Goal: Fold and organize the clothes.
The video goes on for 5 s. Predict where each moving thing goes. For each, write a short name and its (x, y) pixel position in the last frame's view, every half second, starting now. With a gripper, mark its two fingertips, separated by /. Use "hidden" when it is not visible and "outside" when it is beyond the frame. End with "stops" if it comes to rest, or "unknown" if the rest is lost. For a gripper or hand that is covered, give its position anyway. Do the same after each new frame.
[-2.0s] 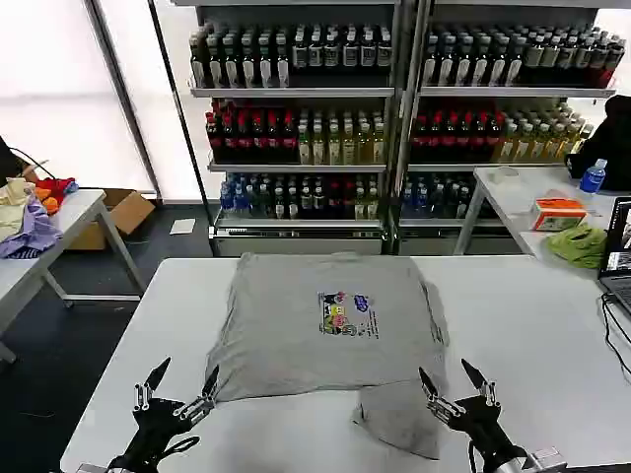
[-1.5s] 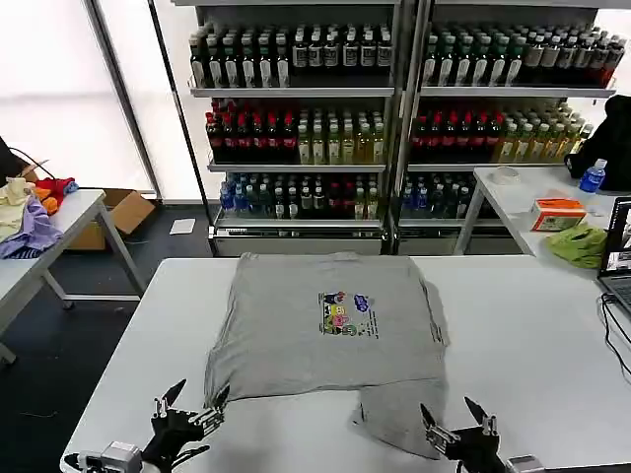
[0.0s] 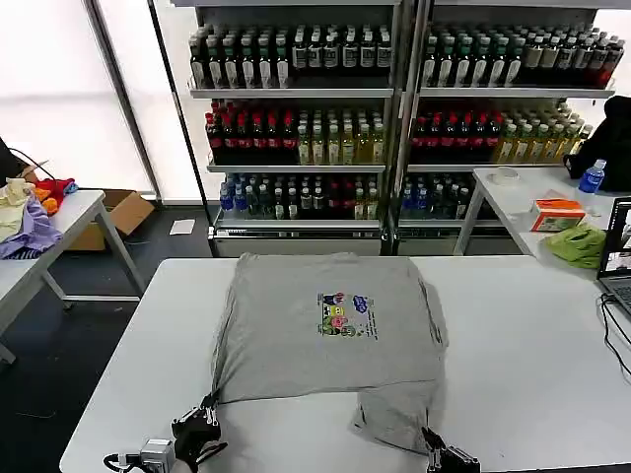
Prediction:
gray printed T-shirt: (332, 337) (326, 344) (322, 351) (321, 350) (321, 349) (318, 352) (315, 357) (315, 344) (315, 326) stops
robot's left gripper: (220, 396)/(221, 396) (205, 396)/(206, 396) (202, 406)/(203, 406) (200, 402)/(201, 402) (201, 401)/(201, 401) (195, 405)/(196, 405) (189, 415)/(190, 415) (197, 374)/(198, 374) (191, 331)/(224, 332) (180, 330)/(212, 331) (180, 349)/(214, 351)
robot's right gripper: (423, 425)/(423, 425) (423, 452)/(423, 452) (410, 457)/(451, 447) (416, 452)/(416, 452) (404, 451)/(404, 451) (410, 457)/(410, 457) (412, 446)/(412, 446) (414, 353)/(414, 353) (386, 313)/(420, 307) (385, 307)/(417, 301) (408, 341)/(408, 341)

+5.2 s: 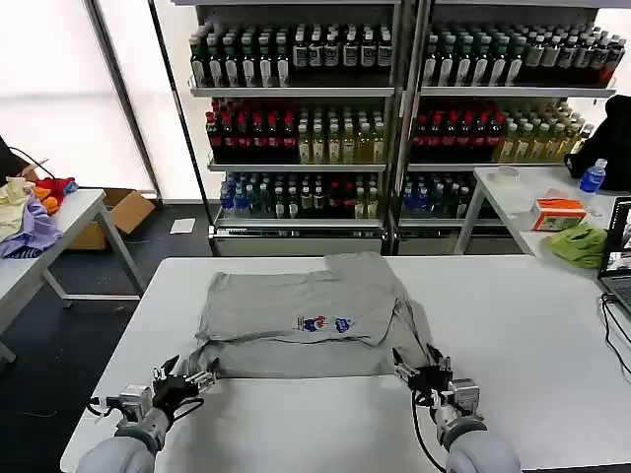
gray printed T-shirt: (314, 322) (314, 322) (314, 325) (314, 353) (318, 385) (319, 385) (319, 385) (319, 384) (315, 380) (309, 377) (308, 378)
robot's left gripper: (201, 356)/(203, 356) (208, 361)/(208, 361) (204, 361)/(204, 361) (190, 391)/(191, 391) (160, 423)/(200, 424) (160, 395)/(200, 399) (186, 346)/(218, 355) (202, 322)/(230, 330) (216, 323)/(216, 323) (215, 328)/(216, 329) (216, 320)/(216, 320)
robot's right gripper: (407, 351)/(407, 351) (409, 362)/(409, 362) (410, 371)/(410, 371) (427, 408)/(427, 408) (423, 416)/(462, 411) (423, 351)/(459, 343) (393, 300)/(422, 292) (383, 287)/(389, 285) (376, 292)/(376, 292) (370, 298)/(370, 298) (373, 290)/(373, 290)

